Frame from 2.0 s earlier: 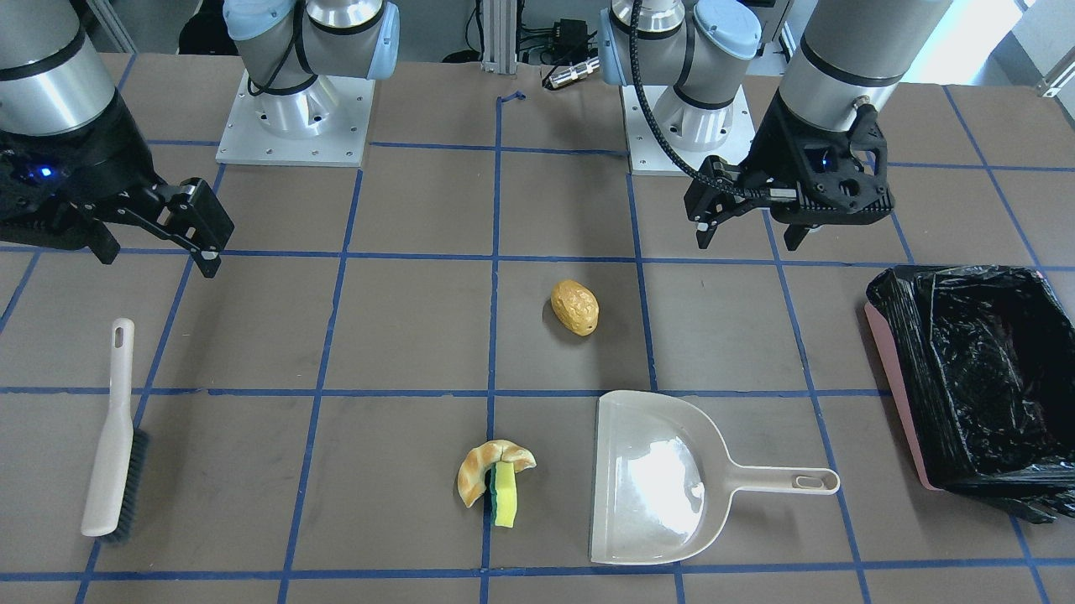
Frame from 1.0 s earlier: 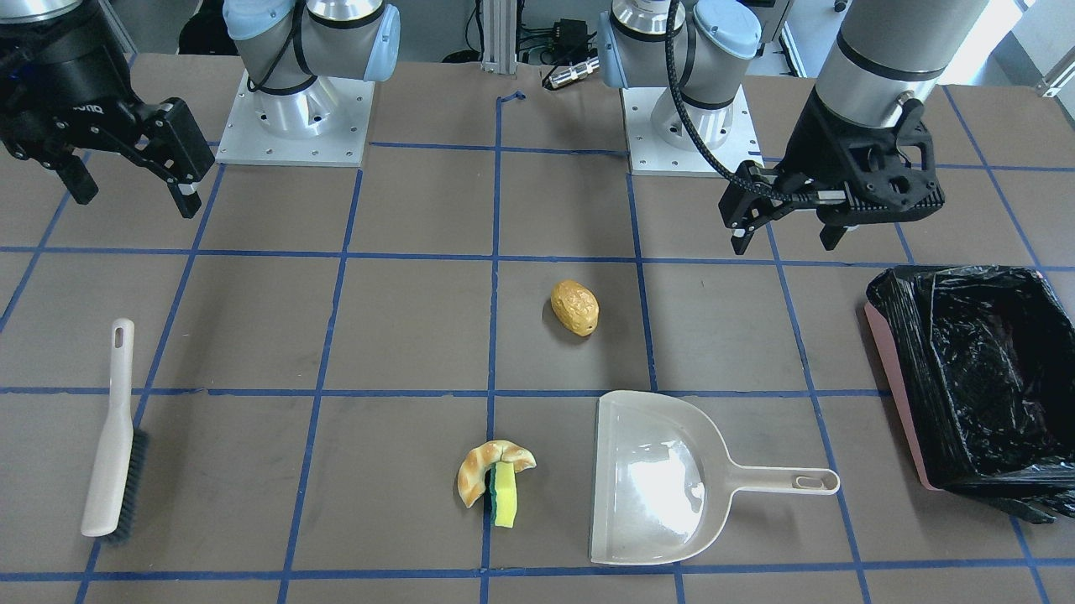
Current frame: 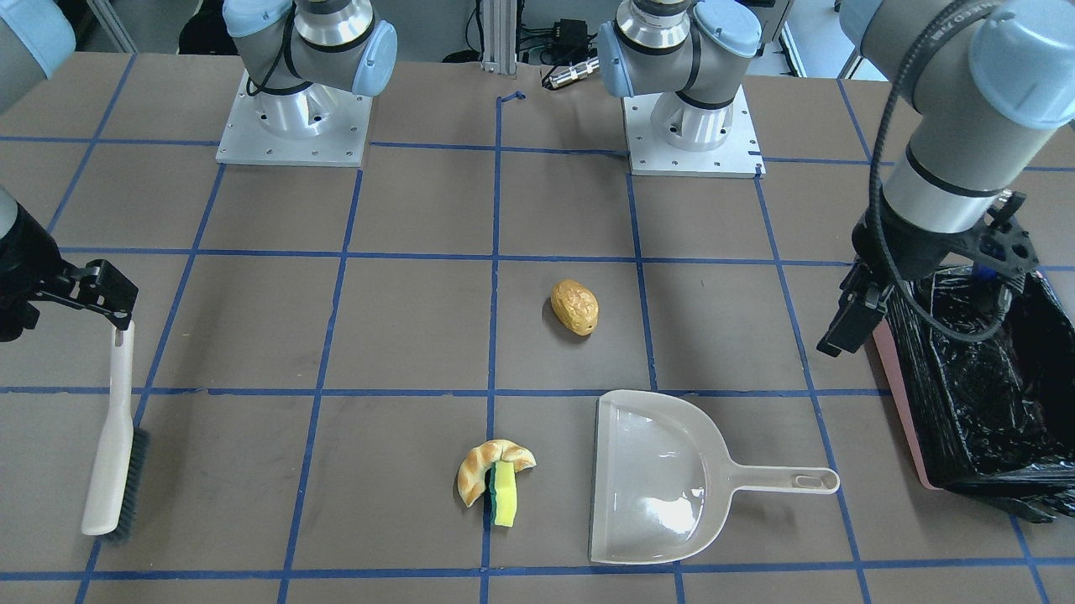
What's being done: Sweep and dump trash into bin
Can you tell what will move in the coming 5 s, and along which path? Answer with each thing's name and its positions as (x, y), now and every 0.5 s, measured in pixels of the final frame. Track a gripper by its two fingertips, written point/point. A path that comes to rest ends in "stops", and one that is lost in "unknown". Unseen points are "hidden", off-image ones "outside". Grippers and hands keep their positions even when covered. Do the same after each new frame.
white hand brush: (114, 443) (114, 443) (114, 443) (114, 443) (114, 443) (140, 447) (234, 459) (348, 449) (440, 456) (523, 469) (578, 468)
beige dustpan: (675, 478) (675, 478) (675, 478) (675, 478) (675, 478) (676, 485) (675, 512) (655, 513) (648, 512) (644, 510) (644, 500)
croissant: (490, 466) (490, 466) (490, 466) (490, 466) (490, 466) (490, 466) (490, 466) (490, 466) (528, 471) (581, 478) (626, 476)
yellow-green sponge: (502, 493) (502, 493) (502, 493) (502, 493) (502, 493) (502, 493) (502, 493) (502, 493) (539, 499) (591, 507) (635, 506)
robot's left gripper: (845, 294)/(821, 349) (807, 363)/(816, 429) (787, 418)/(804, 486) (788, 450)/(806, 518) (786, 460)/(804, 527) (781, 470)/(793, 517) (786, 491)/(793, 517) (770, 496)/(777, 521) (752, 490)/(757, 515) stops
robot's right gripper: (125, 321)/(39, 319) (147, 360)/(71, 367) (141, 361)/(69, 368) (160, 354)/(96, 362) (148, 356)/(109, 360) (140, 360)/(120, 361) (258, 366)/(239, 365) (385, 366)/(367, 362) (478, 372)/(462, 367) (566, 392)/(550, 387) (639, 390)/(622, 386)

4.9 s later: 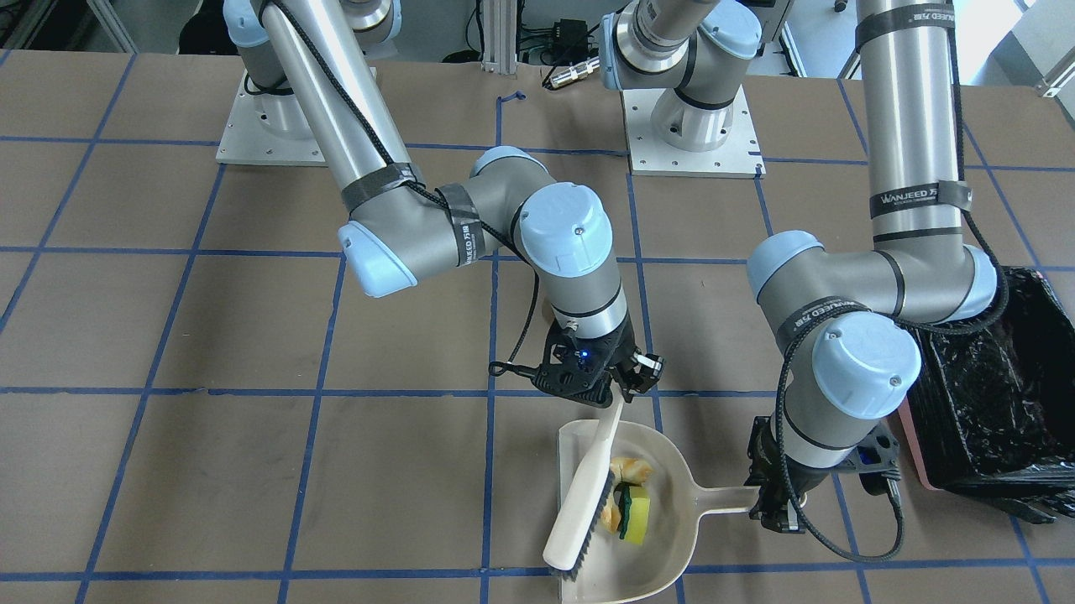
white hand brush: (590, 480) (531, 423) (499, 367) (527, 313) (545, 312) (562, 315) (585, 325) (615, 344) (473, 403) (331, 461) (235, 486)
beige dustpan: (642, 508) (656, 468) (669, 424) (679, 370) (678, 361) (676, 356) (673, 354) (669, 357) (704, 361) (739, 365) (804, 370)
yellow-brown potato: hidden hidden (574, 307) (574, 307) (584, 309) (594, 312) (614, 312) (650, 307) (679, 304) (707, 302) (768, 304)
croissant: (623, 483) (637, 446) (649, 405) (658, 353) (657, 345) (655, 340) (654, 340) (655, 347) (687, 350) (719, 353) (783, 357)
yellow-green sponge: (632, 513) (650, 474) (664, 431) (671, 378) (670, 369) (668, 364) (666, 364) (665, 371) (702, 375) (738, 380) (805, 385)
robot's left gripper: (750, 491)/(755, 516) (762, 477)/(765, 502) (777, 429)/(777, 452) (780, 377)/(780, 398) (788, 353)/(787, 373) (777, 354)/(777, 374) (770, 357)/(770, 377) (767, 361)/(767, 380) (769, 366)/(770, 386) (831, 370)/(834, 393) (973, 359)/(981, 384)
robot's right gripper: (634, 391)/(617, 387) (590, 355)/(572, 348) (536, 290)/(519, 283) (565, 239)/(551, 232) (592, 224)/(578, 216) (609, 242)/(595, 235) (640, 265)/(625, 259) (649, 270)/(633, 265) (560, 298)/(543, 292) (394, 368)/(374, 364) (202, 401)/(181, 398)

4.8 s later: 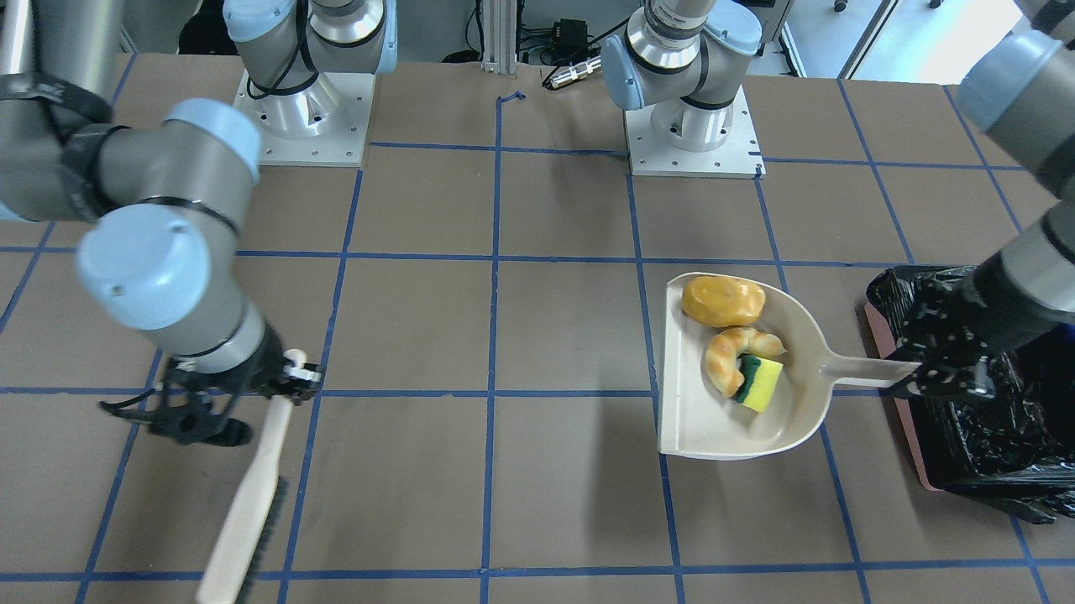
white hand brush: (257, 492) (212, 479) (166, 467) (121, 454) (119, 446) (120, 439) stops
beige dustpan: (758, 367) (854, 373) (950, 378) (1046, 384) (1060, 397) (1067, 411) (1070, 419) (1066, 417) (1061, 416) (1026, 420) (926, 436)
yellow-brown potato: (722, 300) (818, 307) (913, 314) (1009, 322) (1037, 334) (1060, 346) (1056, 349) (1011, 335) (967, 321) (937, 312) (937, 312)
croissant: (736, 354) (834, 361) (933, 368) (1032, 375) (1050, 384) (1060, 392) (1050, 393) (1008, 382) (966, 371) (937, 364) (937, 364)
yellow-green sponge: (758, 383) (857, 389) (957, 395) (1057, 401) (1067, 408) (1069, 415) (1057, 423) (1024, 432) (991, 440) (969, 446) hidden
robot's left gripper: (901, 369)/(907, 393) (1053, 350)/(1064, 375) outside outside outside outside outside outside outside outside outside
robot's right gripper: (278, 398)/(258, 395) (159, 390)/(138, 388) (148, 368)/(128, 367) (149, 365)/(129, 364) (148, 364)/(129, 363) (150, 363)/(97, 360) (120, 340)/(59, 336) (104, 206)/(16, 195) (104, 153)/(9, 142) (210, 229)/(114, 218) (319, 231)/(228, 226)

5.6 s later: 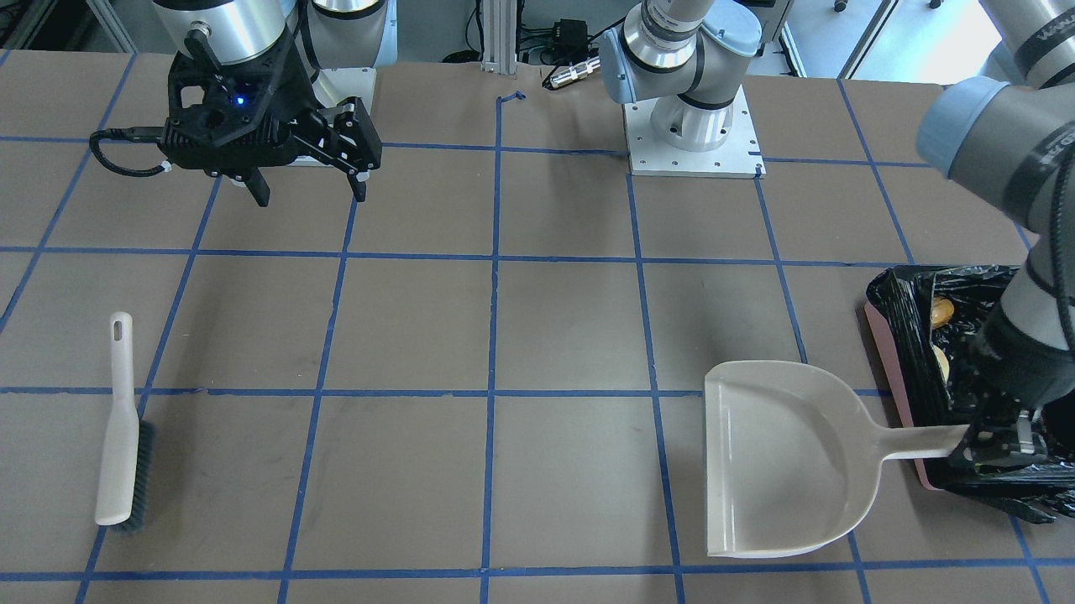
beige dustpan: (806, 456) (763, 465) (720, 474) (697, 482) stops
robot's left gripper: (943, 439)/(952, 466) (853, 450)/(860, 476) (814, 458)/(819, 483) (806, 479)/(811, 503) (804, 477)/(809, 503) (811, 461)/(819, 514) (859, 447)/(825, 494) (835, 367)/(760, 389) (763, 310)/(681, 317) (761, 260)/(676, 254) (781, 243)/(695, 235)

